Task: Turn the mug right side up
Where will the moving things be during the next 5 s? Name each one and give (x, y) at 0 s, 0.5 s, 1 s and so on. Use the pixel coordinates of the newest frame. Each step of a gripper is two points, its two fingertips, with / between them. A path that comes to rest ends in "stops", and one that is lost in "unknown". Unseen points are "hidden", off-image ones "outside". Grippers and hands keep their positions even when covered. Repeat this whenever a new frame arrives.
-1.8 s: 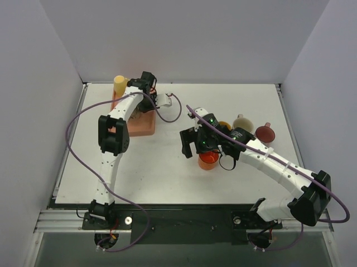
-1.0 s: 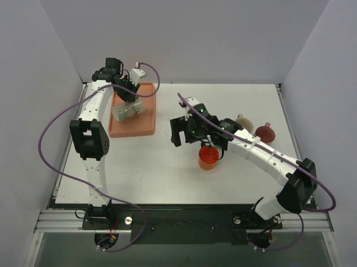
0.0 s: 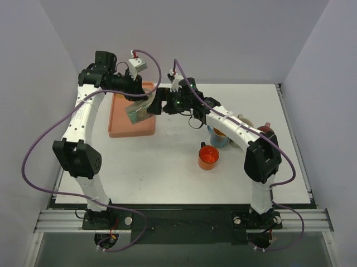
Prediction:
cream patterned mug: (141, 110) (148, 114) (164, 119) (197, 140) (239, 159) stops
robot's left gripper: (146, 95)/(148, 98) (149, 98)/(151, 101) (142, 88)/(150, 96) (121, 76)/(135, 84) (127, 68)/(139, 81) (130, 74)/(133, 89) (133, 75)/(132, 88) (132, 81)/(132, 81) (130, 91)/(130, 91) (104, 46)/(120, 55) (105, 72)/(119, 70)
robot's right gripper: (147, 110)/(160, 108) (146, 108)/(149, 107) (159, 116)/(159, 116) (192, 125)/(193, 125) (237, 153)/(238, 153) (230, 154)/(231, 154) (225, 150)/(233, 151) (226, 148)/(234, 149) stops

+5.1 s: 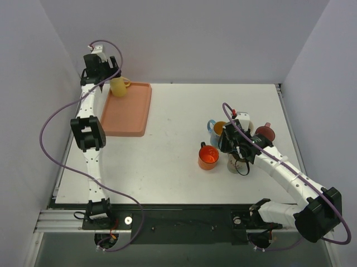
yellow mug: (119, 87) (119, 87) (119, 87) (118, 97) (121, 111) (120, 116) (118, 116) (117, 116) (118, 117) (120, 105) (131, 98)
robot's left gripper: (106, 73)/(120, 70) (107, 72)/(121, 70) (111, 81)/(122, 79) (110, 86)/(123, 87) (120, 106)/(130, 112) (115, 102)/(125, 112) (123, 91)/(125, 106) (133, 111)/(129, 124) (128, 115)/(127, 117) (124, 98)/(125, 100) (134, 78)/(135, 79)
robot's right gripper: (226, 146)/(235, 147) (226, 147)/(235, 148) (226, 147)/(235, 148) (226, 147)/(236, 148) (223, 145)/(233, 144) (221, 144)/(231, 143) (221, 143)/(231, 143) (219, 145)/(229, 145) (219, 145)/(229, 145) (200, 129)/(216, 127) (155, 110)/(169, 108)

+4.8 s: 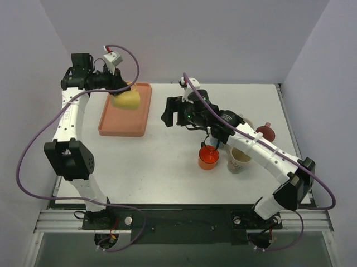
yellow mug: (126, 100) (140, 96) (149, 100) (183, 124) hidden (269, 170) (264, 166) stops
robot's left gripper: (129, 86)/(131, 88) (144, 81)/(145, 82) (152, 82)/(152, 83) (140, 90)/(147, 96) (111, 106)/(124, 110) (107, 123)/(120, 123) (107, 137)/(120, 136) (104, 132)/(118, 130) (90, 123)/(107, 118) (92, 148)/(108, 141) (92, 152)/(108, 145)
robot's right gripper: (163, 116)/(178, 113) (146, 99)/(157, 98) (145, 95)/(145, 95) (174, 123)/(175, 123) (257, 124)/(258, 124) (265, 166)/(265, 166) (258, 157)/(259, 159) (262, 141)/(274, 152) (254, 139)/(272, 145) (253, 142)/(271, 147) (253, 143)/(271, 148)

